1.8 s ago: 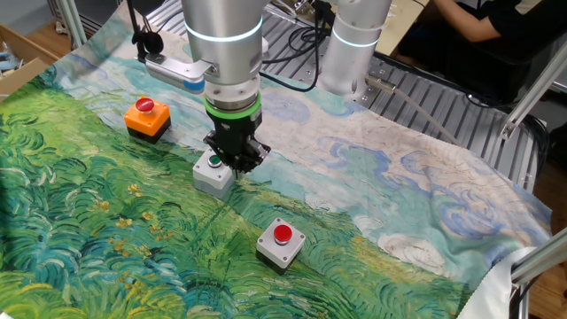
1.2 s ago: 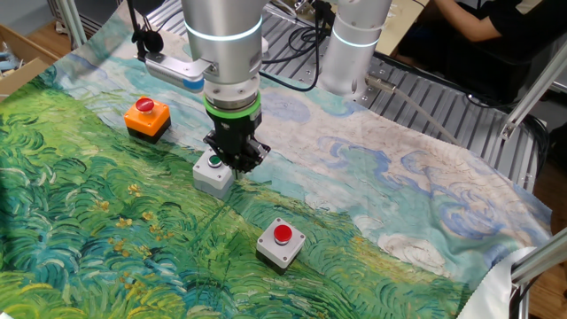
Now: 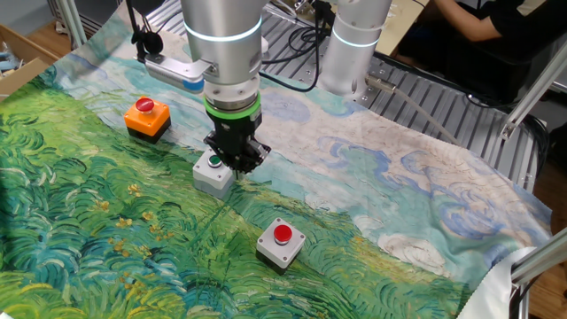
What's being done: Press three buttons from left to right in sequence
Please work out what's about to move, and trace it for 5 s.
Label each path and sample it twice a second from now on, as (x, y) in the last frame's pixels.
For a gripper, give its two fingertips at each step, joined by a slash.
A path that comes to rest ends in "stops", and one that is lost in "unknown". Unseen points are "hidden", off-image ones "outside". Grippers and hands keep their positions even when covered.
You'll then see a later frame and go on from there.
gripper: (242, 177)/(242, 177) (276, 190)/(276, 190) (319, 214)/(319, 214) (320, 237)/(320, 237) (300, 221)/(300, 221) (296, 217)/(296, 217) (284, 220)/(284, 220) (286, 229)/(286, 229) (290, 234)/(290, 234) stops

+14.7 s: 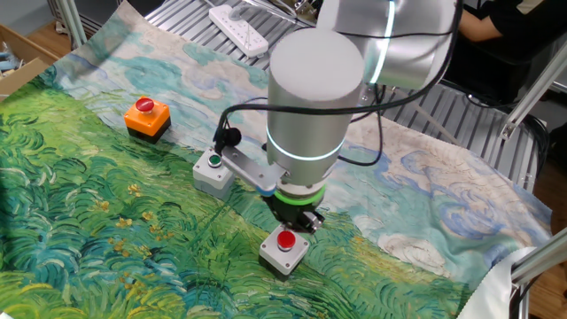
gripper: (291, 227)/(291, 227) (293, 227)/(293, 227) (293, 225)/(293, 225) (293, 224)/(293, 224) (293, 225)/(293, 225) (294, 226)/(294, 226) (294, 226)/(294, 226) (294, 228)/(294, 228) (294, 228)/(294, 228) (293, 226)/(293, 226) (294, 214)/(294, 214)

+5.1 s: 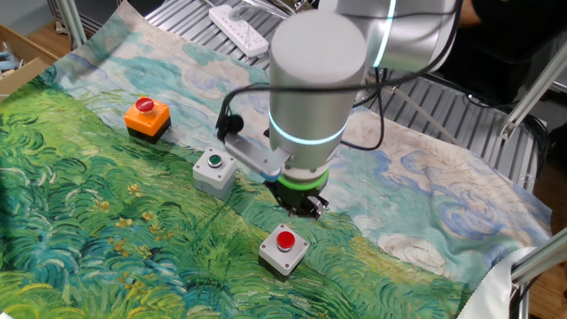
gripper: (295, 212)/(295, 212) (297, 209)/(297, 209) (298, 207)/(298, 207) (298, 206)/(298, 206) (298, 206)/(298, 206) (298, 206)/(298, 206) (299, 206)/(299, 206) (298, 192)/(298, 192) (300, 183)/(300, 183) (305, 182)/(305, 182) (310, 183)/(310, 183)

